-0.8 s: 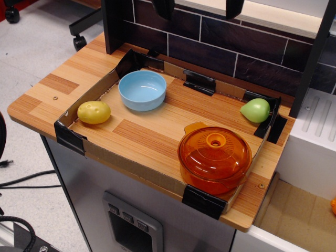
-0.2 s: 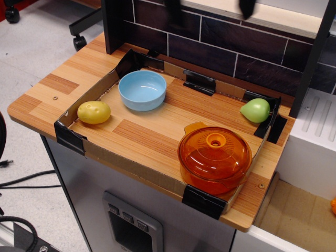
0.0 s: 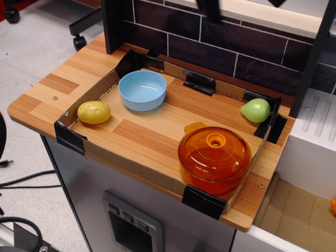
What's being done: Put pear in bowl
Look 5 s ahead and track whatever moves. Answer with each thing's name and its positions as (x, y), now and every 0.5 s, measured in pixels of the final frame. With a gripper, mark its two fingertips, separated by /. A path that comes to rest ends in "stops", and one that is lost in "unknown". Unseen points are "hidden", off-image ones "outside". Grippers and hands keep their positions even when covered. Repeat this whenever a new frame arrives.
green toy pear: (256, 110) (256, 110) (256, 110) (256, 110) (256, 110) (256, 110) (246, 112) (241, 112) (239, 92) (193, 49) (151, 46)
black robot gripper: (215, 23)/(277, 7) (236, 43)/(276, 20) (233, 68)/(264, 48) (229, 86)/(259, 68) (230, 102)/(260, 86) (237, 113)/(267, 97) (234, 122)/(264, 107) (234, 131)/(261, 116) (231, 111)/(258, 97) (180, 72)/(211, 57) (142, 69)/(169, 55)

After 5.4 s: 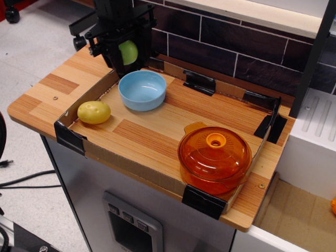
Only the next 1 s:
green toy pear: (125, 53) (139, 73) (145, 94)
black robot gripper: (120, 77)/(143, 62) (128, 79)/(154, 65) (128, 76)/(158, 62)

